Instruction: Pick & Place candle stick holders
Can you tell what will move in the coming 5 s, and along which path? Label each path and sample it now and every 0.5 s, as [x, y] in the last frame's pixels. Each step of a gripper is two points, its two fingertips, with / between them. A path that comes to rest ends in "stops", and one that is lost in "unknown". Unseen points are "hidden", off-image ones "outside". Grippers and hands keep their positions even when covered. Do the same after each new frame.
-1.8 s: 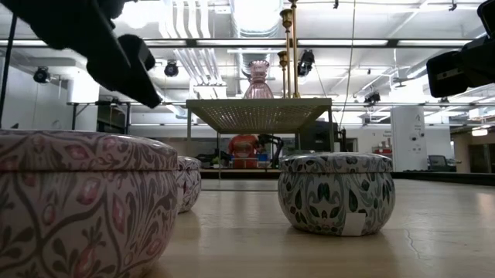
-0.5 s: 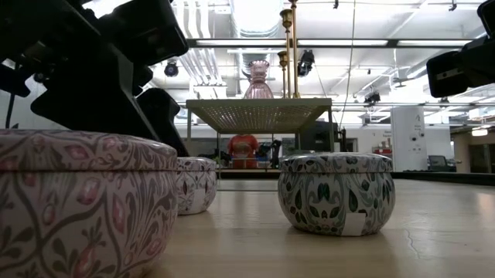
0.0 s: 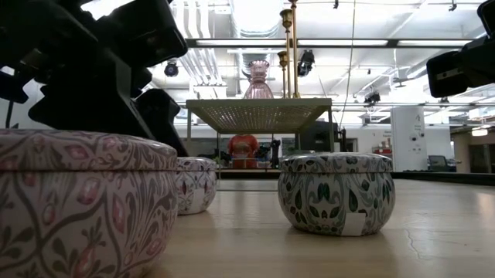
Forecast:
white tin with purple floral pattern: [175, 186] [174, 185] [178, 185] [177, 180] [175, 165] [181, 119] [191, 69] [204, 51] [213, 76] hidden hidden
robot's left gripper: [185, 178]/[157, 181] [183, 180]/[159, 184] [182, 181]/[162, 187] [185, 177]/[167, 181] [186, 159]/[168, 157] [196, 130]/[182, 120] [194, 53]/[186, 27] [205, 51]/[212, 39] [206, 77]/[221, 72] [219, 103]/[234, 102] [222, 108]/[237, 106]

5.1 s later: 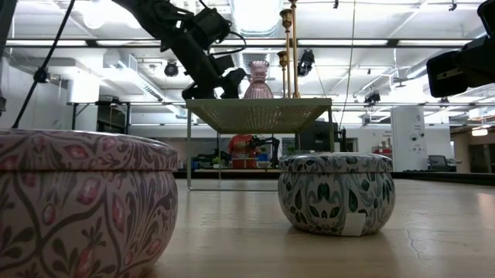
pink floral tin: [63, 207] [63, 207] [63, 207] [63, 207] [63, 207] [63, 207] [63, 207] [78, 207] [94, 204] [108, 199] [147, 130]
robot's left gripper: [222, 110]/[238, 108] [221, 114]/[239, 112] [215, 95]/[232, 92] [212, 57]/[216, 42] outside [181, 87]/[102, 11] [143, 146]/outside [142, 206]/outside [159, 202]/[7, 223] [168, 196]/[51, 207] [182, 155]/[119, 136]

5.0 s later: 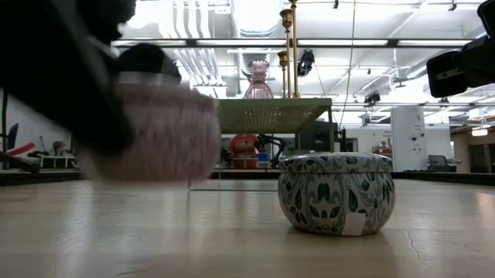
pink floral tin: [147, 130] [170, 41] hidden hidden hidden hidden hidden hidden hidden hidden hidden
robot's left gripper: [182, 155]/[119, 136] [186, 67]/[169, 35] [207, 64]/[217, 52] [208, 91]/[224, 86] [213, 108]/[230, 105] [221, 112]/[238, 107] [221, 112]/[239, 107] [219, 107]/[240, 102] [208, 78]/[226, 68] [233, 26]/outside [275, 50]/[285, 14]

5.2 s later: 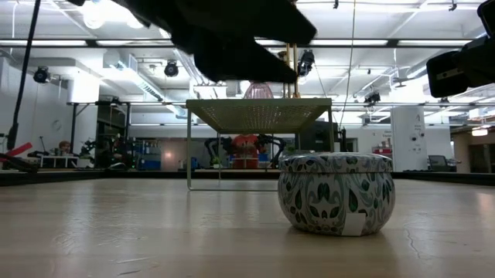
green leaf-patterned tin: [336, 194] [336, 194] [337, 193] [337, 191] [338, 190] [336, 190] [333, 190] [331, 191] [293, 145] [220, 55] [206, 65]
robot's left gripper: [294, 66]/[308, 24] [324, 122]/[352, 93] [323, 174]/[354, 167] [331, 176]/[369, 167] [335, 172]/[365, 164] [334, 172]/[365, 164] [334, 170]/[367, 161] [332, 167]/[361, 160] [306, 141]/[322, 130] [224, 43]/[233, 36] [198, 63]/[219, 59]

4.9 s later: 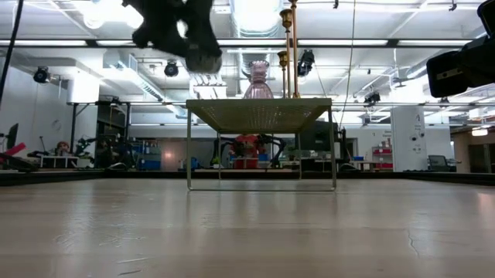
green leaf-patterned tin: [203, 59] [214, 89] [222, 94] [226, 94] stops
robot's left gripper: [200, 52]/[220, 45] [209, 83]/[230, 74] [215, 94]/[236, 87] [220, 98]/[241, 90] [220, 90]/[245, 80] [205, 62]/[224, 51] [177, 38]/[177, 37] [132, 37]/[131, 36] [105, 47]/[105, 47] [104, 60]/[104, 60] [104, 61]/[104, 61]

